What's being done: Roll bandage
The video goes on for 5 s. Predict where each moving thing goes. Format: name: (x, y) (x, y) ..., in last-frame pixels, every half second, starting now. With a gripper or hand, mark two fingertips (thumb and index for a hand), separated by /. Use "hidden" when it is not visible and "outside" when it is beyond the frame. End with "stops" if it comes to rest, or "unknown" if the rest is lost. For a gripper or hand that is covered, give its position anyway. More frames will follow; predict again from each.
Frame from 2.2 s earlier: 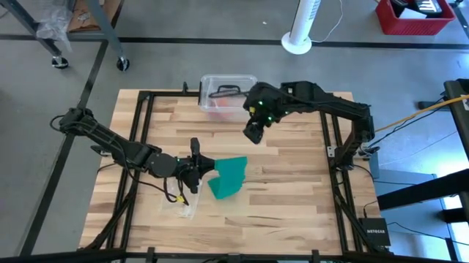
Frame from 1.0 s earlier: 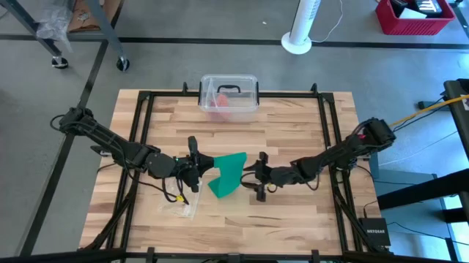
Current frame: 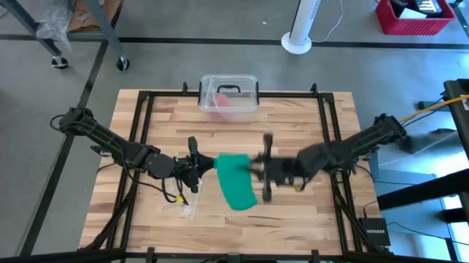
green bandage: (236, 180) (239, 154) (240, 144) (241, 156) (236, 159) (225, 163) (224, 168) (224, 168) (225, 167) (227, 172) (225, 168)
hand on the right: outside outside (357, 29)/(359, 36) (331, 17)/(333, 23) outside outside outside outside outside outside outside
robot's left gripper: (220, 162)/(220, 162) (219, 172)/(219, 173) (212, 186)/(212, 186) (213, 183)/(213, 183) (213, 183)/(213, 183) (213, 182)/(213, 183) (214, 171)/(214, 172) (215, 169)/(215, 170) (217, 166)/(217, 167) (214, 186)/(214, 187) (211, 166)/(211, 167)
robot's right gripper: (234, 163)/(234, 162) (255, 63)/(256, 62) (246, 94)/(247, 93) (250, 129)/(254, 118) (248, 124)/(253, 113) (261, 141)/(267, 131) (250, 167)/(251, 151) (235, 174)/(236, 158) (230, 174)/(230, 160) (232, 148)/(232, 147) (231, 154)/(232, 154)

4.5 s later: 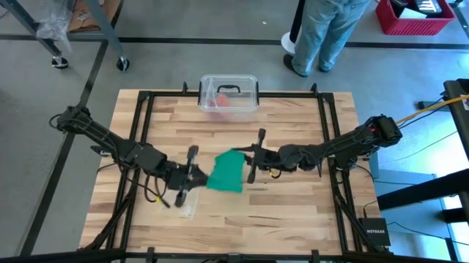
green bandage: (227, 172) (225, 168) (223, 165) (224, 165) (224, 165) (225, 166) (225, 166) (225, 166) (220, 171) (213, 176) (207, 182)
robot's left gripper: (214, 186)/(214, 187) (211, 166)/(211, 167) (212, 159)/(212, 159) (212, 159)/(212, 159) (212, 159)/(212, 159) (212, 159)/(212, 159) (212, 159)/(212, 160) (209, 154)/(209, 154) (208, 161)/(208, 161) (179, 190)/(179, 190) (169, 191)/(169, 192)
robot's right gripper: (232, 148)/(232, 147) (231, 154)/(232, 154) (228, 160)/(229, 152) (235, 167)/(236, 153) (235, 168)/(235, 154) (234, 174)/(234, 162) (229, 176)/(228, 167) (233, 184)/(233, 184) (236, 186)/(236, 186) (240, 175)/(240, 175) (239, 175)/(239, 175)

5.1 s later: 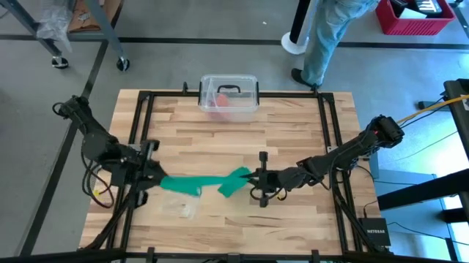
green bandage: (205, 183) (218, 161) (229, 159) (236, 169) (238, 168) (235, 157) (232, 150) (234, 149) (236, 153) (237, 161) (237, 167)
hand on the right: outside outside outside outside outside outside (414, 27)/(416, 34) (395, 33)/(399, 39) (376, 7)/(381, 12) outside outside
robot's left gripper: (172, 182)/(172, 182) (187, 141)/(187, 141) (206, 132)/(206, 132) (224, 147)/(224, 147) (226, 157)/(226, 158) stops
robot's right gripper: (239, 177)/(239, 177) (238, 187)/(238, 187) (239, 196)/(239, 196) (235, 185)/(235, 185) (232, 131)/(232, 131) (228, 96)/(229, 95) (221, 123)/(226, 112) (228, 131)/(235, 121) (238, 131)/(246, 122) (263, 144)/(268, 132) (277, 164)/(281, 148)

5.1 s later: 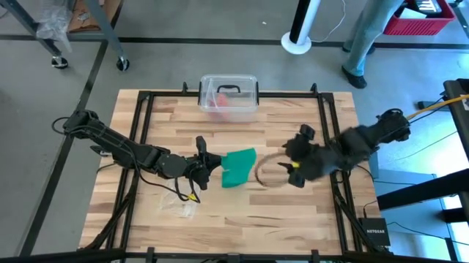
green bandage: (237, 167) (238, 165) (239, 164) (239, 164) (240, 165) (245, 145) (249, 125) (250, 130) (252, 144) (252, 144) (243, 153)
hand on the left: outside outside outside (358, 10)/(351, 11) outside (346, 9)/(341, 11) (343, 7)/(339, 9) outside outside outside outside
hand on the right: outside outside outside (419, 14)/(422, 18) (412, 53)/(413, 61) outside outside (317, 12)/(320, 18) outside outside outside
robot's left gripper: (227, 159)/(226, 160) (227, 156)/(227, 157) (227, 156)/(227, 157) (227, 156)/(227, 157) (227, 158)/(227, 159) (226, 159)/(226, 159) (227, 171)/(227, 171) (225, 175)/(225, 175) (224, 172)/(224, 172) (218, 184)/(217, 185) (210, 170)/(210, 171)
robot's right gripper: (279, 163)/(283, 147) (278, 162)/(284, 150) (266, 172)/(270, 160) (247, 175)/(250, 161) (241, 177)/(241, 176) (250, 141)/(250, 141) (266, 66)/(266, 66) (258, 82)/(264, 74) (272, 112)/(277, 98) (281, 110)/(286, 96) (269, 135)/(271, 122)

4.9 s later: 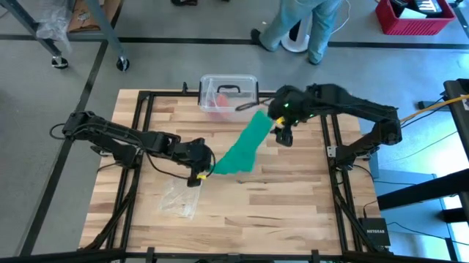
green bandage: (245, 148) (236, 174) (237, 175) (239, 164) (238, 166) (238, 166) (237, 166) (236, 166) (238, 168) stops
robot's left gripper: (211, 168)/(211, 168) (214, 187)/(214, 188) (223, 159)/(222, 160) (226, 143)/(226, 144) (225, 146)/(225, 147) (225, 149)/(225, 150) (222, 163)/(222, 164) (218, 174)/(217, 175) (224, 155)/(224, 156) stops
robot's right gripper: (270, 132)/(273, 119) (268, 149)/(268, 138) (261, 157)/(259, 143) (250, 155)/(250, 139) (237, 146)/(240, 130) (238, 144)/(239, 136) (240, 133)/(240, 132) (237, 135)/(238, 134) (234, 140)/(236, 134) (236, 153)/(237, 140) (244, 161)/(245, 151)

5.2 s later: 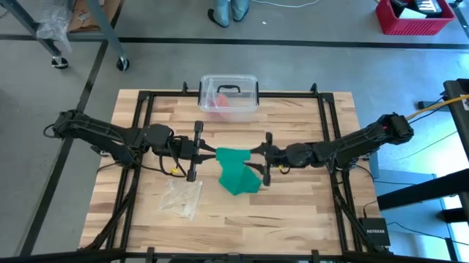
green bandage: (237, 171) (237, 171) (237, 170) (236, 165) (234, 161) (236, 164) (237, 156) (236, 152) stops
robot's left gripper: (224, 154)/(224, 155) (224, 154)/(224, 155) (224, 154)/(224, 155) (221, 147)/(221, 148) (220, 135)/(220, 135) (220, 137)/(220, 137) (227, 148)/(227, 148) (227, 157)/(227, 157) (227, 155)/(227, 155) (227, 148)/(227, 148) (227, 148)/(226, 148)
robot's right gripper: (243, 164)/(244, 154) (236, 165)/(237, 154) (233, 156)/(235, 148) (238, 165)/(238, 164) (238, 188)/(238, 187) (239, 187)/(239, 186) (237, 131)/(237, 130) (233, 96)/(234, 95) (231, 118)/(234, 107) (234, 127)/(238, 115) (239, 135)/(243, 124)

